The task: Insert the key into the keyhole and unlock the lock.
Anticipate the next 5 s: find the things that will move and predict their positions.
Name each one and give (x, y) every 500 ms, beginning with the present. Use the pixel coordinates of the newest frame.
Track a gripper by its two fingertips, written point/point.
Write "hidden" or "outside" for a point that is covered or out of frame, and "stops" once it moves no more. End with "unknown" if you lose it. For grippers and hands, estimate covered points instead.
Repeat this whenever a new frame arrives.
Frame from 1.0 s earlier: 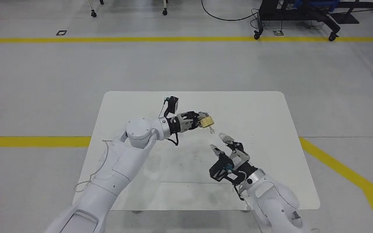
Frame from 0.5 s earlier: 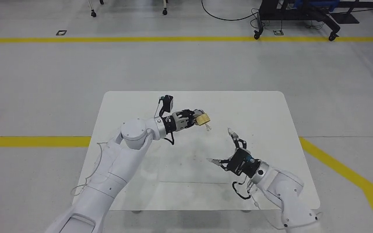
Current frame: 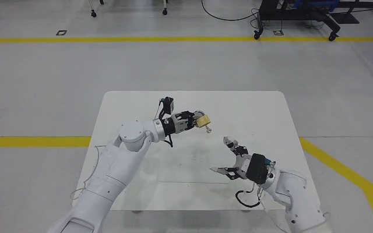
brass padlock: (202, 119) (206, 124) (209, 130) (211, 133) (211, 132) (207, 126) (209, 123) (210, 126) (209, 126) stops
small silver key: (208, 129) (211, 135) (214, 141) (215, 144) (214, 141) (211, 133) (214, 130) (214, 133) (213, 134) (213, 135) (211, 137)
robot's left gripper: (205, 115)/(205, 115) (211, 123)/(211, 123) (213, 126)/(213, 126) (215, 130)/(215, 130) (216, 131)/(216, 131) (210, 122)/(210, 122) stops
robot's right gripper: (211, 172)/(225, 137) (209, 158)/(209, 158) (210, 151)/(210, 151) (211, 149)/(211, 149) (213, 145)/(213, 145) (216, 165)/(220, 145) (204, 165)/(226, 130) (208, 144)/(219, 129) (211, 137)/(216, 132) (211, 137)/(212, 137) (214, 141)/(214, 140)

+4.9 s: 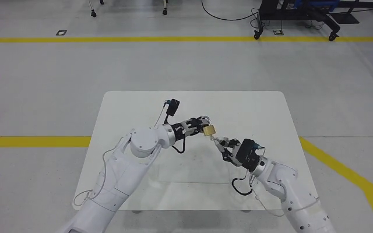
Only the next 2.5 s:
brass padlock: (208, 128) (207, 130) (201, 140) (196, 150) (192, 156) (192, 156)
small silver key: (212, 137) (210, 139) (203, 148) (195, 158) (190, 163) (189, 163)
robot's left gripper: (209, 121)/(209, 121) (207, 124)/(208, 124) (197, 149)/(197, 149) (187, 152)/(199, 152) (186, 136)/(207, 131) (144, 123)/(171, 115)
robot's right gripper: (213, 141)/(213, 140) (221, 143)/(234, 125) (219, 152)/(242, 121) (219, 152)/(242, 121) (219, 152)/(242, 121) (242, 133)/(269, 111)

